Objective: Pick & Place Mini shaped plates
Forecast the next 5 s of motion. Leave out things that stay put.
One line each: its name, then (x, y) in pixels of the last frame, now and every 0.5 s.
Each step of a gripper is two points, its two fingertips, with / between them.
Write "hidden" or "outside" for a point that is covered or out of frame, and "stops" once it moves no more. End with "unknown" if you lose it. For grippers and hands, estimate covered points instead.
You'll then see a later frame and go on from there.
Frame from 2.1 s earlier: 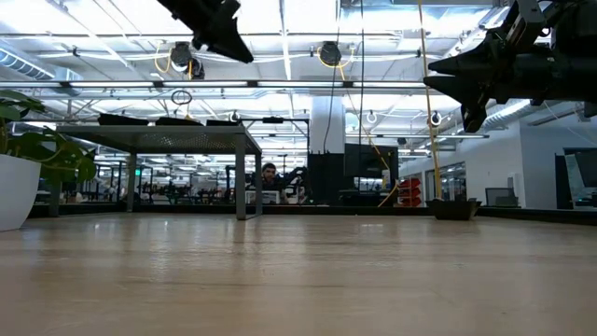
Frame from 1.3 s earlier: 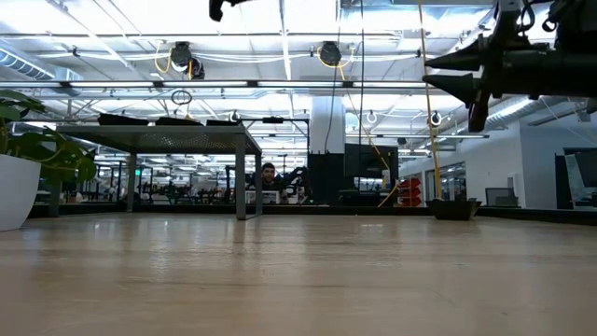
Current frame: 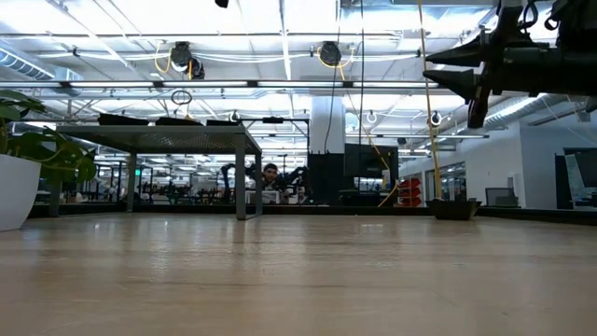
small black square dish: (453, 210) (453, 210) (453, 210) (453, 210) (453, 210) (437, 206) (354, 180) (281, 180) (238, 200) (236, 212) (236, 212)
robot's right gripper: (428, 60)/(426, 71) (417, 67)/(417, 77) (424, 132)/(436, 137) (427, 190)/(442, 190) (436, 207)/(443, 202) (428, 206)/(428, 206) (345, 148)/(345, 148) (257, 138)/(257, 138) (226, 180)/(226, 180) (248, 119)/(256, 128) (399, 67)/(408, 82)

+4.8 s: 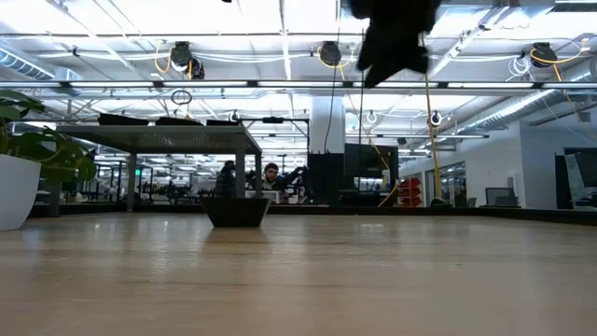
small black square dish: hidden hidden hidden hidden hidden hidden (420, 161) (306, 170) (205, 179) (201, 215) (201, 215)
robot's right gripper: (356, 69)/(362, 84) (542, 120)/(560, 133) outside outside outside outside (403, 130)/(403, 130) (284, 141)/(284, 141) (187, 159)/(187, 159) (174, 137)/(183, 142) (342, 21)/(338, 52)

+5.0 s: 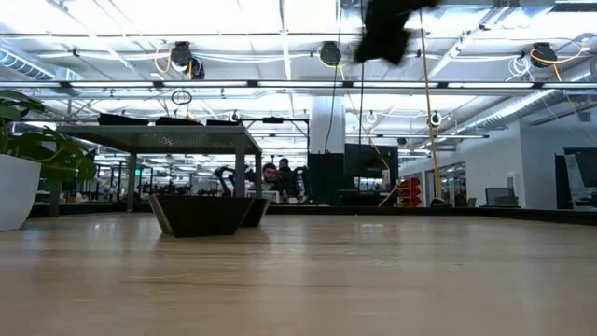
shallow black curved dish: hidden hidden hidden hidden hidden hidden hidden (321, 186) (203, 225) (181, 230) (181, 231)
robot's right gripper: (342, 21)/(338, 52) outside outside outside outside outside outside (350, 150)/(350, 150) (231, 152)/(231, 152) (221, 126)/(227, 144) outside/(320, 30)

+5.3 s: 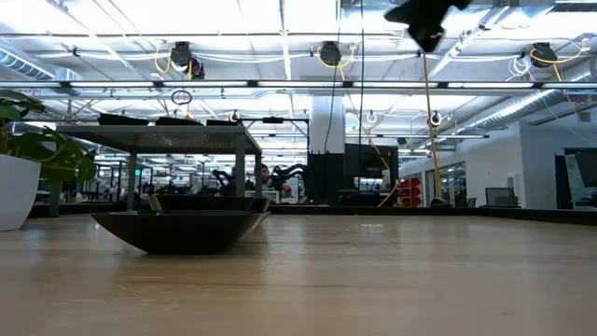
small black square dish: (201, 215) (201, 215) (201, 215) (201, 215) (201, 215) (201, 215) (201, 215) (201, 215) (201, 215) (211, 157) (224, 85)
robot's left gripper: outside outside outside outside outside outside (155, 58)/(132, 47) (150, 137)/(123, 141) (192, 186)/(145, 203) (181, 214)/(173, 217) (204, 109)/(203, 109)
robot's right gripper: outside/(383, 7) (463, 1)/(453, 22) (472, 31)/(463, 50) stops

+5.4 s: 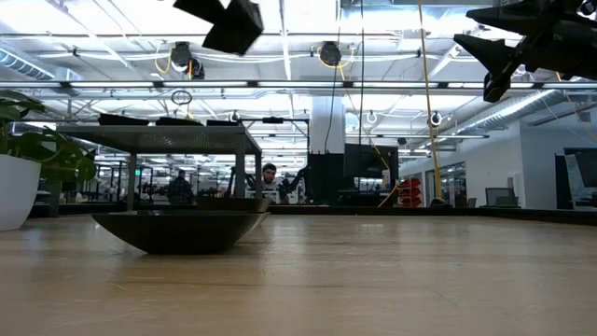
small black square dish: (234, 212) (234, 212) (234, 212) (234, 212) (234, 212) (234, 212) (234, 212) (234, 212) (234, 212) (238, 212) (222, 178)
small black square dish: (234, 27) (183, 61) (132, 95) (122, 108) (121, 116) stops
robot's left gripper: (237, 29)/(237, 29) (184, 60)/(185, 61) (143, 99)/(143, 99) (126, 106)/(127, 106) (136, 102)/(142, 105) (206, 91)/(207, 89) (220, 119)/(217, 116) (224, 117)/(218, 114) (219, 188)/(210, 192) (228, 220)/(221, 227) (253, 195)/(253, 195)

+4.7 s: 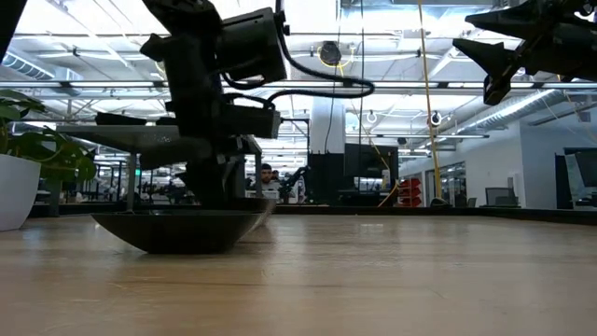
small black square dish: (240, 212) (211, 156) (181, 99) (152, 43) (120, 68) (119, 91) (118, 110) (119, 116) stops
robot's left gripper: (229, 223)/(226, 225) (304, 120)/(304, 120) (270, 33)/(271, 33) (158, 50)/(158, 50) (121, 76)/(121, 76) (117, 98)/(117, 99) (115, 113)/(116, 114) (118, 108)/(123, 114) (169, 82)/(173, 83) (205, 57)/(206, 51) (231, 40)/(232, 17)

